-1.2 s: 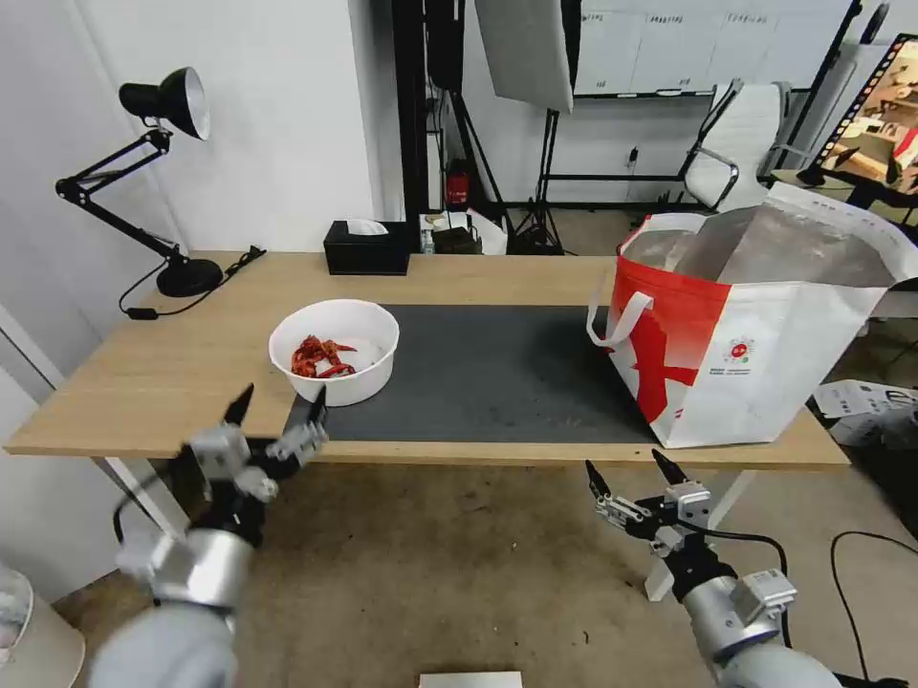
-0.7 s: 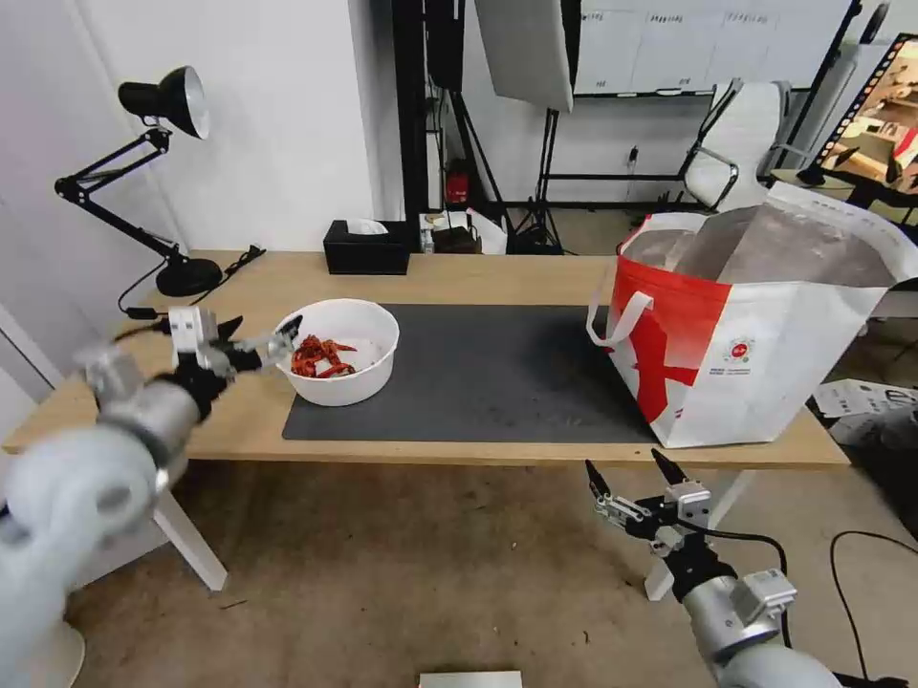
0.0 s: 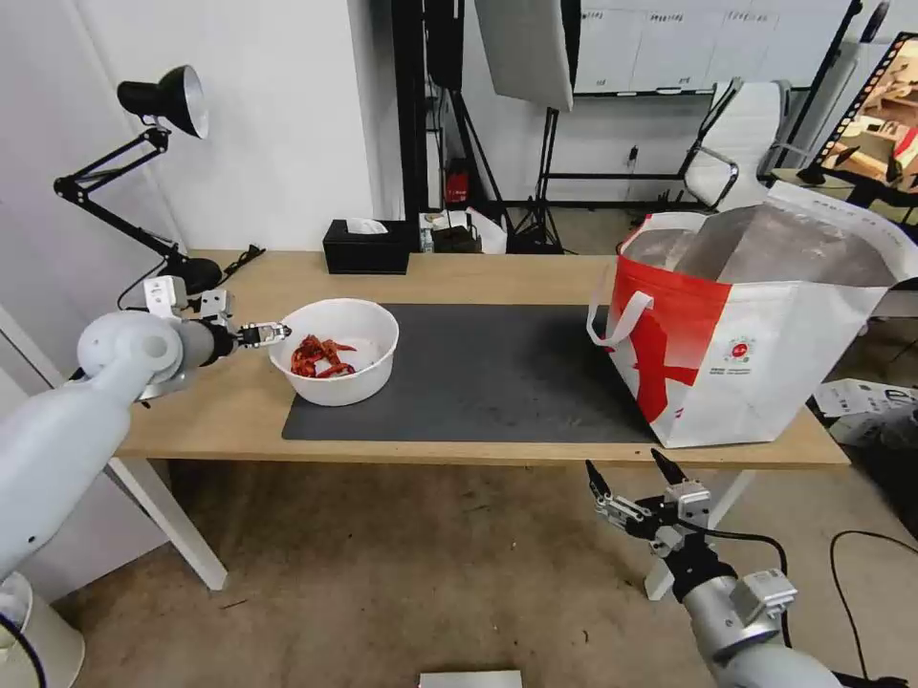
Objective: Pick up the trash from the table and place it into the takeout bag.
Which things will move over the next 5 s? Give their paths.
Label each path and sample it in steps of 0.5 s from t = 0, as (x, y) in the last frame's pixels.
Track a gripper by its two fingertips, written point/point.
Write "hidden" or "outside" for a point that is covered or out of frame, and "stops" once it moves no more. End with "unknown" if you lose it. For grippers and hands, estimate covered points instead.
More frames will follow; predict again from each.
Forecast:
white bowl of crayfish shells: (334, 351) (336, 351) (343, 321) (351, 291) (398, 257) (504, 218) (610, 179) (690, 175) (729, 222) (753, 267) (724, 298)
robot's left gripper: (238, 337)/(289, 328) (262, 352)/(300, 341) (278, 349)/(290, 345) (287, 316)/(287, 316) (307, 241)/(307, 241) (396, 201)/(396, 201) (530, 134)/(531, 134) (629, 130)/(630, 130) (673, 154)/(673, 154) (681, 227)/(681, 227) (671, 250)/(685, 254)

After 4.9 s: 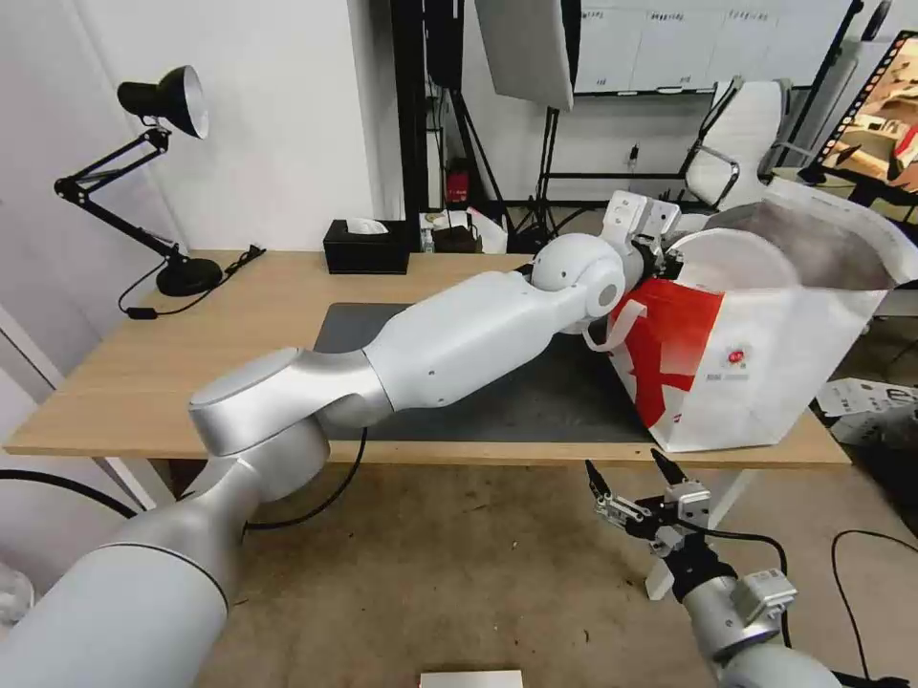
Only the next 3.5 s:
robot's left gripper: (673, 252)/(680, 254) (667, 223)/(711, 234) (573, 146)/(649, 157) (318, 287)/(383, 293) (265, 415)/(336, 416) (268, 447)/(339, 446) stops

